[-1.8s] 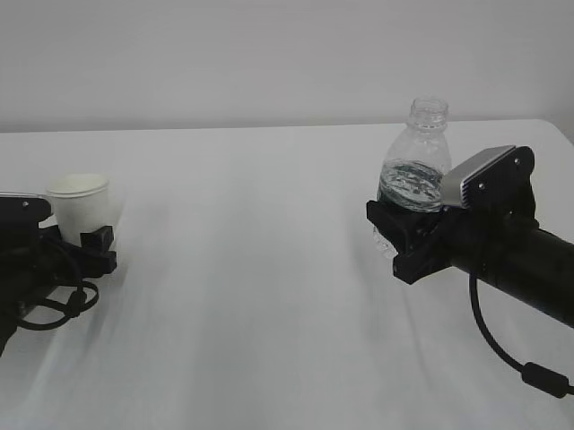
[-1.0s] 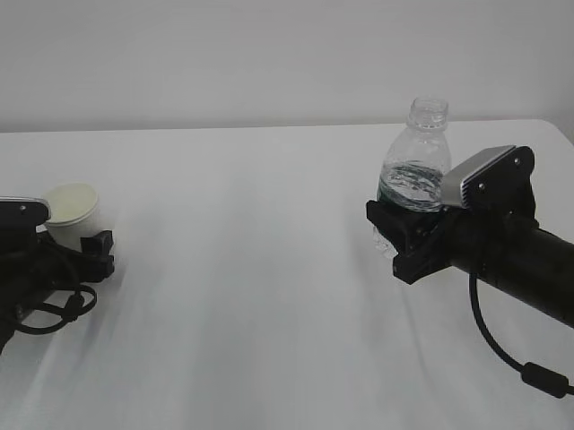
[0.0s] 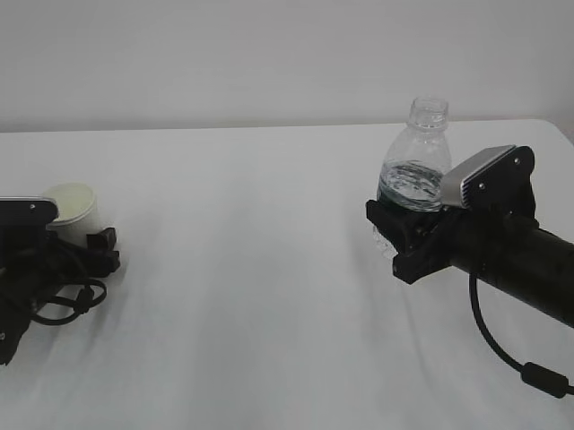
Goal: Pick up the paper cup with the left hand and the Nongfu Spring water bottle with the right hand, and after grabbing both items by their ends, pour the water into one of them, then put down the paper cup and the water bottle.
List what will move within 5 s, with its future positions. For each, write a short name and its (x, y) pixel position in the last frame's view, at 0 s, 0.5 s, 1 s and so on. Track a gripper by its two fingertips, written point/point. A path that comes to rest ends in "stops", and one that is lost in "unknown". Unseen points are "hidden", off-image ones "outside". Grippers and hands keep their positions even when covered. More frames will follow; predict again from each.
white paper cup: (76, 219) (77, 217) (78, 214) (83, 206) (90, 194) (101, 187) (128, 199) (149, 217) (163, 235) (173, 252) (178, 262)
clear plastic water bottle: (412, 183) (412, 183) (412, 184) (412, 184) (412, 184) (412, 185) (412, 185) (411, 185) (409, 187) (406, 190) (396, 199)
robot's left gripper: (62, 238)/(107, 236) (66, 237)/(104, 235) (72, 229)/(107, 229) (77, 228)/(111, 231) (72, 199)/(108, 203) (103, 200)/(136, 209) (138, 212)/(166, 226) (163, 228)/(187, 248) (179, 243)/(199, 268) (191, 260)/(207, 289) (197, 270)/(210, 302)
robot's right gripper: (372, 208)/(398, 190) (372, 209)/(398, 191) (372, 209)/(398, 191) (372, 209)/(398, 192) (372, 209)/(398, 192) (372, 210)/(398, 192) (372, 210)/(398, 192) (372, 210)/(398, 192) (370, 211)/(396, 193) (366, 215)/(391, 196) (357, 225)/(381, 204)

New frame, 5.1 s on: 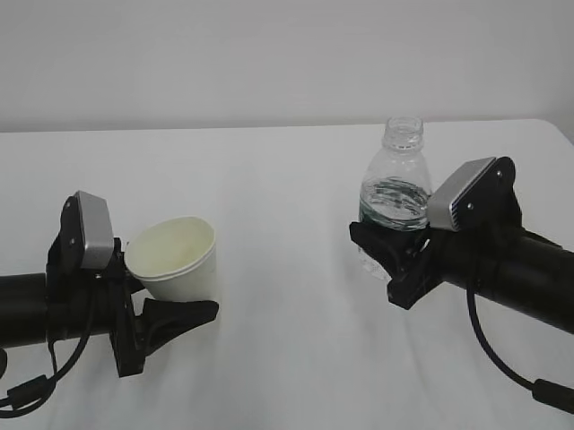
white paper cup: (178, 264) (204, 276) (229, 288) (242, 257) (245, 265) (254, 267) (260, 265) (262, 266) (262, 269) (268, 273) (278, 281)
clear plastic water bottle: (394, 202) (390, 206) (386, 211) (385, 210) (373, 195) (362, 192) (351, 171) (347, 166) (343, 173) (340, 176) (335, 181)
robot's left gripper: (197, 270)/(211, 303) (226, 283)/(239, 319) (245, 292)/(258, 329) (258, 262)/(272, 297) (261, 273)/(273, 308) (270, 275)/(282, 311) (277, 273)/(288, 309) (277, 275)/(288, 311) (281, 276)/(290, 313) (282, 280)/(290, 317) (298, 297)/(306, 338)
robot's right gripper: (355, 228)/(378, 206) (351, 233)/(374, 209) (347, 239)/(368, 214) (346, 239)/(367, 214) (337, 227)/(357, 200) (330, 226)/(348, 197) (323, 209)/(339, 178) (321, 198)/(335, 165) (322, 208)/(334, 174) (315, 207)/(326, 171) (310, 209)/(320, 171)

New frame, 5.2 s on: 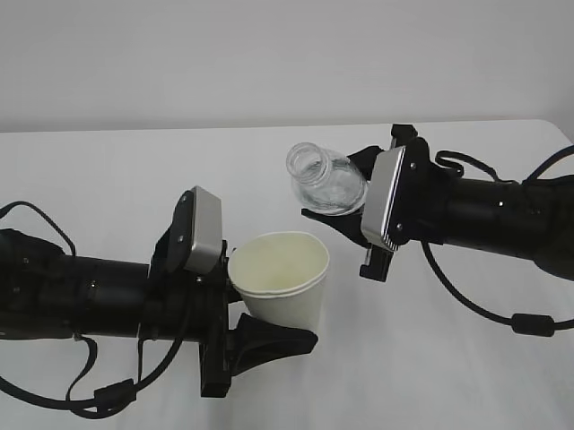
clear plastic water bottle: (333, 183) (332, 181) (332, 180) (333, 179) (334, 176) (335, 174) (335, 175) (335, 174) (334, 170) stops
robot's right gripper: (309, 207)/(318, 169) (308, 200)/(317, 161) (312, 194)/(320, 155) (316, 188)/(323, 149) (317, 183)/(324, 144) (315, 177)/(322, 138) (316, 176)/(321, 137) (315, 172)/(320, 134) (316, 168)/(320, 130) (316, 163)/(320, 125) (317, 160)/(321, 123)

